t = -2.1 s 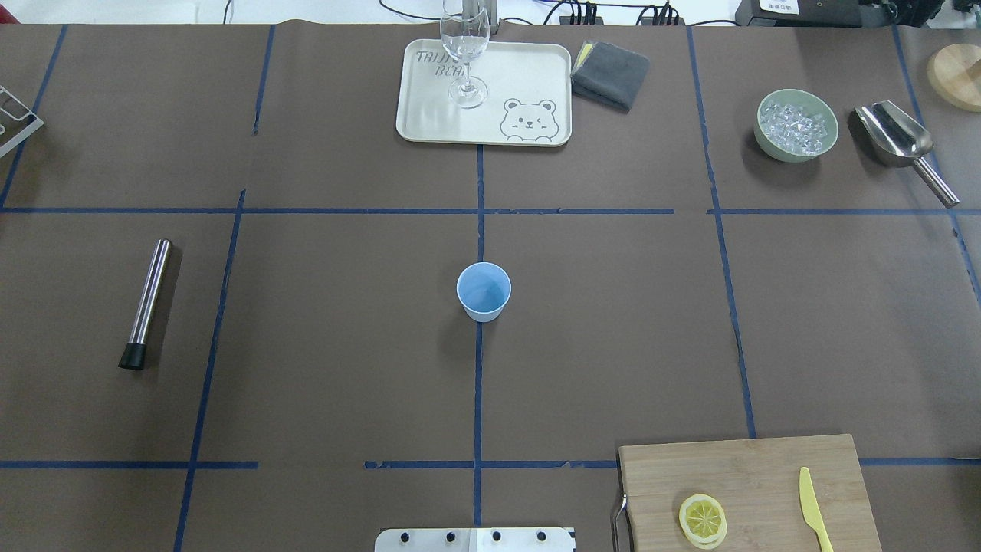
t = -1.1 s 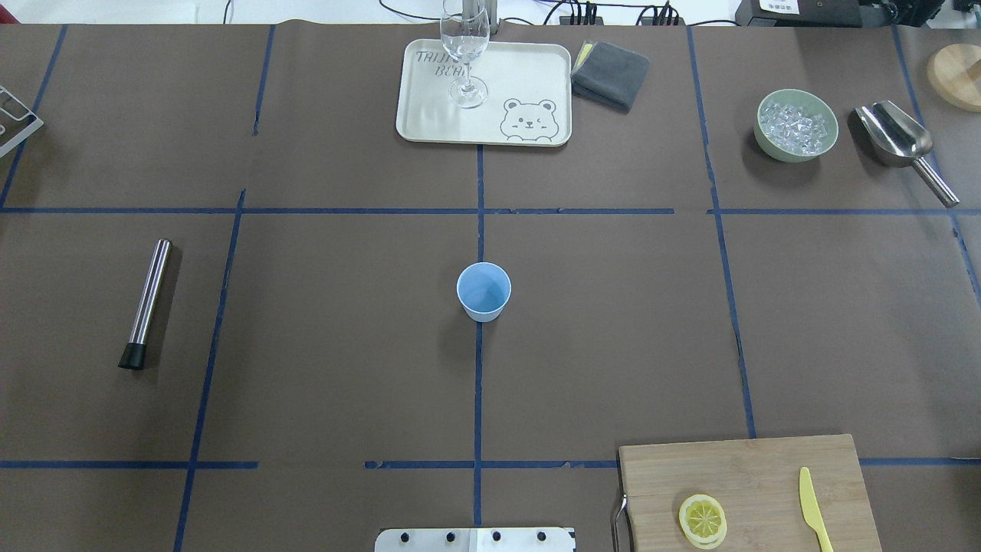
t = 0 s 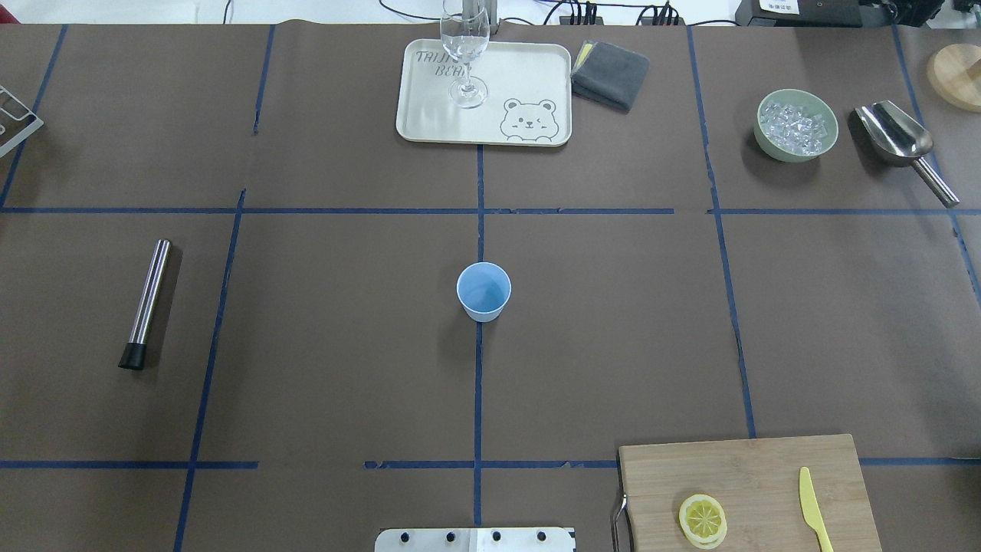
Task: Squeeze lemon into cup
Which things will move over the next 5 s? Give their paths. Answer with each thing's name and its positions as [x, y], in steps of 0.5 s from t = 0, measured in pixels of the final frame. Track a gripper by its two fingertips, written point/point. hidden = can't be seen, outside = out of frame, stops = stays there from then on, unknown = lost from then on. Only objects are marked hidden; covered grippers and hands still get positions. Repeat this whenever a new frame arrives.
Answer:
robot's right gripper: outside outside [867, 269]/[927, 260] [752, 355]/[817, 350] [693, 440]/[759, 438] [680, 479]/[744, 476] [671, 489]/[735, 486] [670, 503]/[731, 498] [672, 512]/[731, 506] stops

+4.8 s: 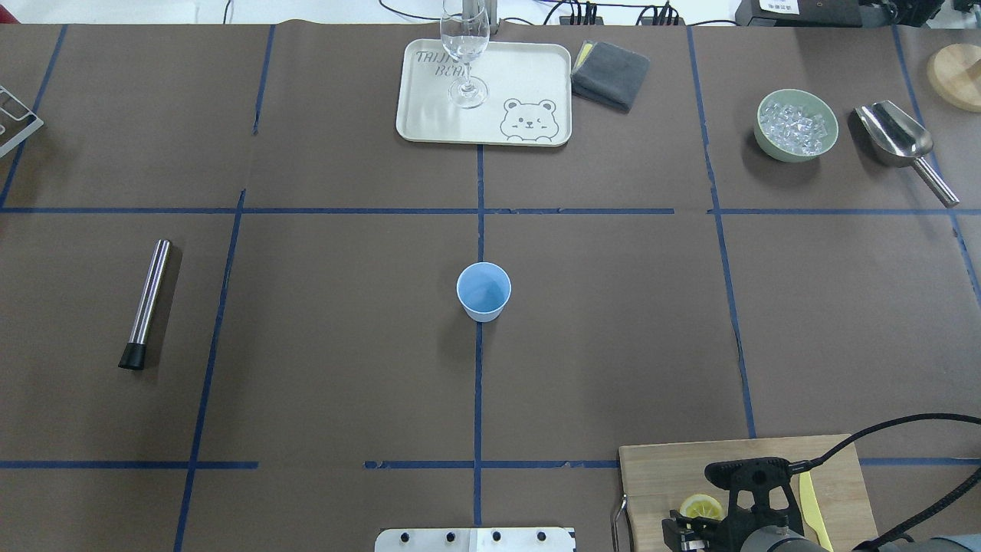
lemon slice: [702, 517] [702, 513] [702, 506] [704, 485] [705, 469] [648, 446] [575, 390] [512, 322] [472, 275] [467, 273] [484, 278]
robot's right gripper: [674, 517]/[727, 511] [677, 514]/[721, 509] [678, 507]/[720, 503] [686, 487]/[713, 485] [693, 471]/[706, 471] [647, 450]/[662, 451] [574, 386]/[589, 388] [499, 294]/[513, 296] [453, 250]/[463, 251] [468, 262]/[478, 263] [487, 270]/[497, 271]

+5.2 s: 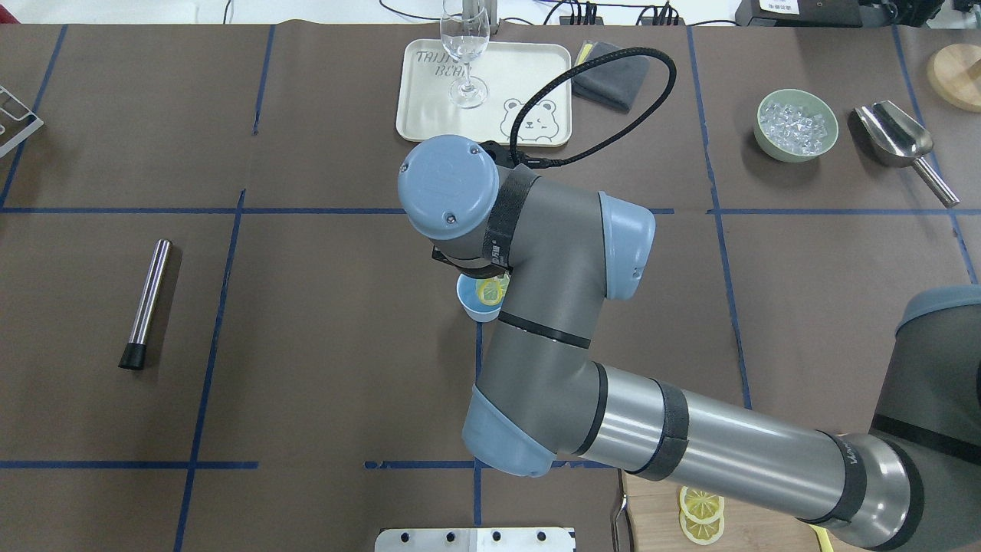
robot's left gripper: outside outside outside outside outside outside outside outside outside outside/[12, 170] [36, 206]/[89, 213]
robot's right gripper: [489, 270]/[499, 271] [483, 271]/[501, 273] [461, 269]/[518, 274] [469, 252]/[535, 252] [570, 187]/[636, 176] [716, 164]/[776, 145] [911, 195]/[975, 186] outside outside outside outside

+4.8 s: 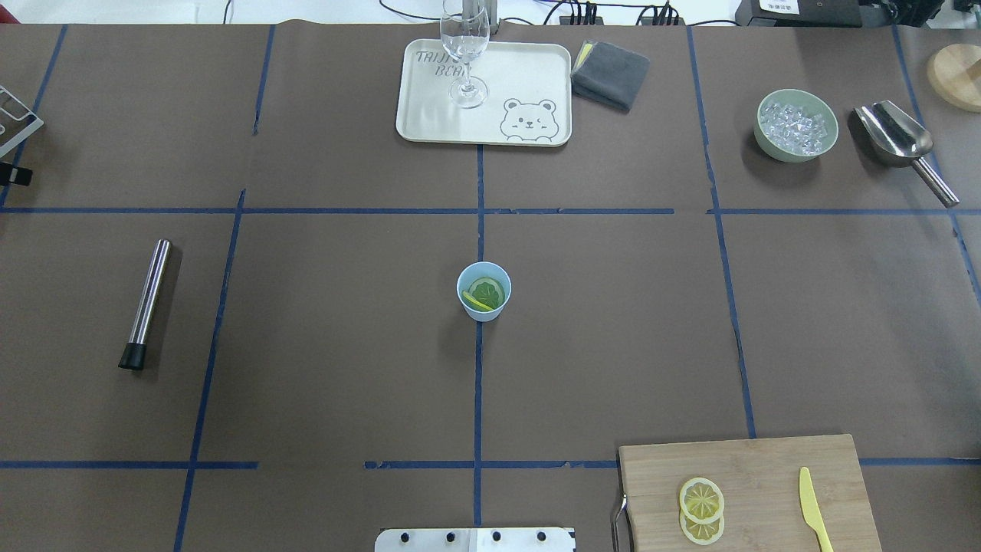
steel muddler with black tip: [147, 304] [147, 304] [147, 304] [147, 304] [147, 304] [148, 303] [155, 294] [185, 251] [243, 169] [313, 135] [395, 147]
robot's left gripper: [6, 182]/[59, 194] [74, 233]/[122, 236] [114, 262]/[151, 263] [132, 269]/[168, 271] [145, 277]/[180, 279] [152, 275]/[173, 276] [161, 270]/[177, 271] [193, 219]/[208, 225] [261, 122]/[276, 130] [310, 86]/[324, 97] [394, 105]/[407, 117]

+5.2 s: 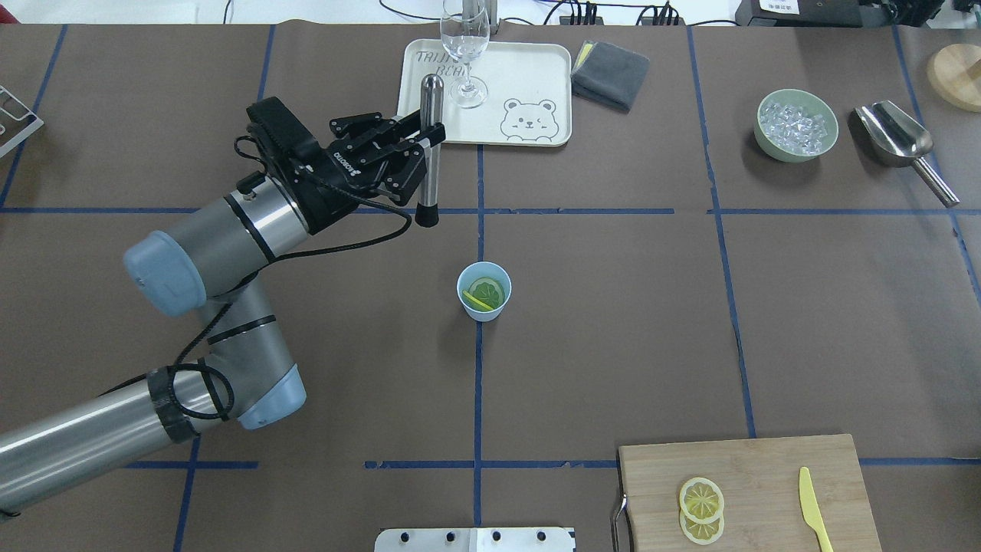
steel muddler with black tip: [429, 152] [480, 180] [497, 200] [502, 209] [499, 229] [498, 235] [498, 233] [487, 241] [479, 253] [488, 248] [482, 207]
robot's left gripper: [426, 115]/[439, 128] [480, 145]/[494, 157] [499, 171]/[514, 182] [501, 173]/[516, 185] [500, 198]/[513, 212] [500, 203]/[514, 217] [499, 203]/[512, 217] [490, 208]/[503, 221] [484, 225]/[497, 238] [493, 221]/[506, 235] [488, 174]/[503, 188]

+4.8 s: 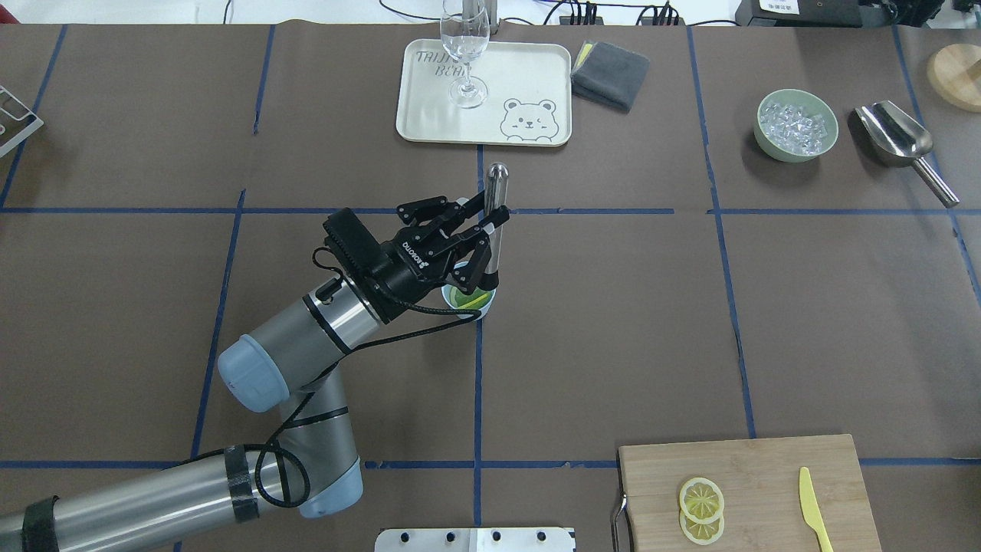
steel muddler with black tip: [494, 228] [466, 175] [392, 131] [237, 111] [144, 138] [99, 184] [105, 227] [146, 265] [147, 286] [146, 299] [147, 304]
robot's left gripper: [493, 198]/[507, 212] [479, 140]/[493, 155] [408, 96]/[421, 112] [265, 66]/[278, 80] [148, 114]/[163, 122] [95, 164]/[113, 167] [111, 196]/[129, 197] [152, 235]/[169, 236] [152, 260]/[170, 261] [150, 269]/[167, 271] [147, 272]/[177, 275]

